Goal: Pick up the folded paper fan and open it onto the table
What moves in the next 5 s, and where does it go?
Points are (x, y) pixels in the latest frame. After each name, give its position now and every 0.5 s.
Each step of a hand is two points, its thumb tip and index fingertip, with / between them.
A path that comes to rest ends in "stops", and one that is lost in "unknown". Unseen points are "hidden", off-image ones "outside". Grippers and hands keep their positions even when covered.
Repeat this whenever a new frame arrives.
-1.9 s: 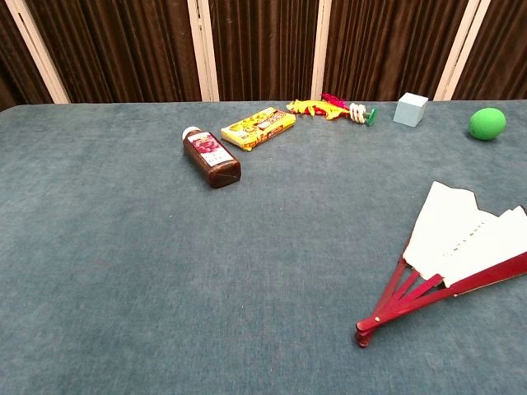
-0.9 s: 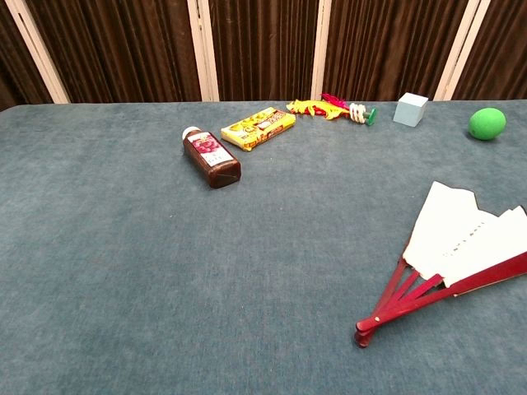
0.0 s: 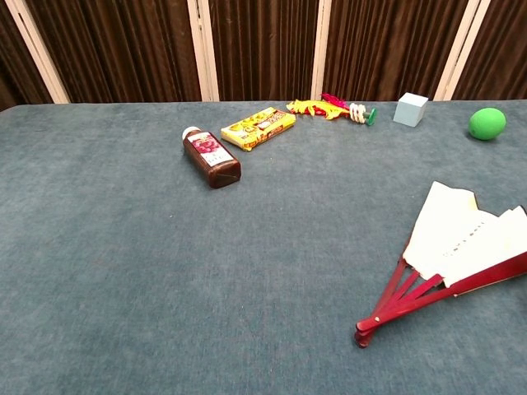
red and white paper folding fan: (459, 256) (459, 256) (459, 256) (459, 256) (458, 251) (458, 249) (456, 245) (462, 222) (465, 179) (449, 100) (399, 38)
right robot hand: outside (524, 319)/(487, 237) (497, 309)/(469, 245) (484, 306)/(467, 259) (480, 281)/(476, 256) (479, 277)/(477, 257) (472, 274)/(472, 259) (489, 226)/(490, 212) (498, 165)/(502, 155) (477, 66)/(481, 51) outside

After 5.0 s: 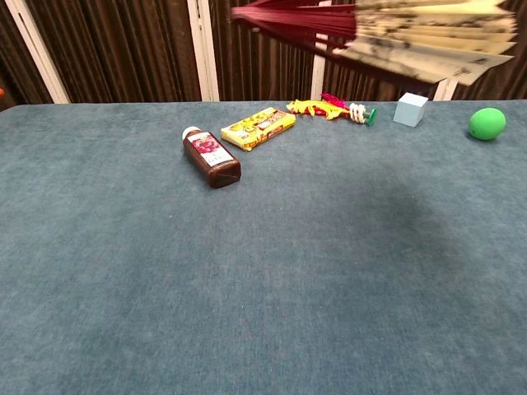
red and white paper folding fan: (395, 35) (270, 57) (194, 62) (156, 65) (175, 66) (240, 51) (256, 50) (255, 54) (254, 57) (258, 57) (244, 53)
left robot hand: (0, 196)/(2, 92) (33, 203)/(46, 99) (72, 203)/(81, 105) (126, 200)/(130, 107) (135, 181)/(154, 132) (101, 131)/(96, 118) (123, 175)/(121, 112) (164, 186)/(162, 101) (210, 177)/(204, 104) (234, 167)/(224, 128) (206, 140)/(192, 125)

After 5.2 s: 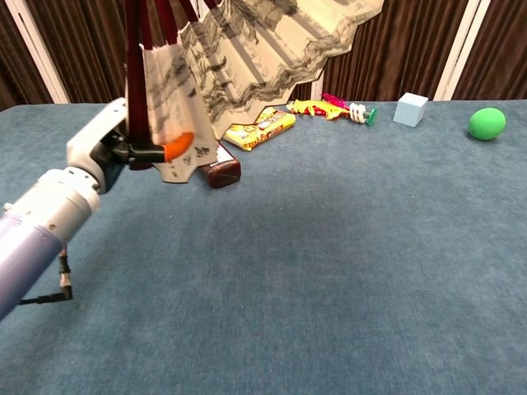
red and white paper folding fan: (234, 49) (221, 28) (243, 43) (255, 53) (261, 44) (260, 56) (227, 124) (196, 197) (192, 226) (198, 235) (198, 235)
left robot hand: (192, 135)/(178, 120) (156, 100)/(142, 84) (138, 94)/(126, 78) (125, 86)/(115, 72) (123, 83)/(114, 69) (126, 79)/(115, 68) (118, 91)/(104, 74) (85, 143)/(89, 104) (46, 190)/(68, 103) (15, 215)/(43, 137) outside
right robot hand: outside outside outside outside outside (414, 70)/(391, 29) (461, 87)/(398, 4) (478, 70)/(438, 0) (467, 74)/(428, 0) (465, 82)/(435, 0) (476, 87)/(461, 0)

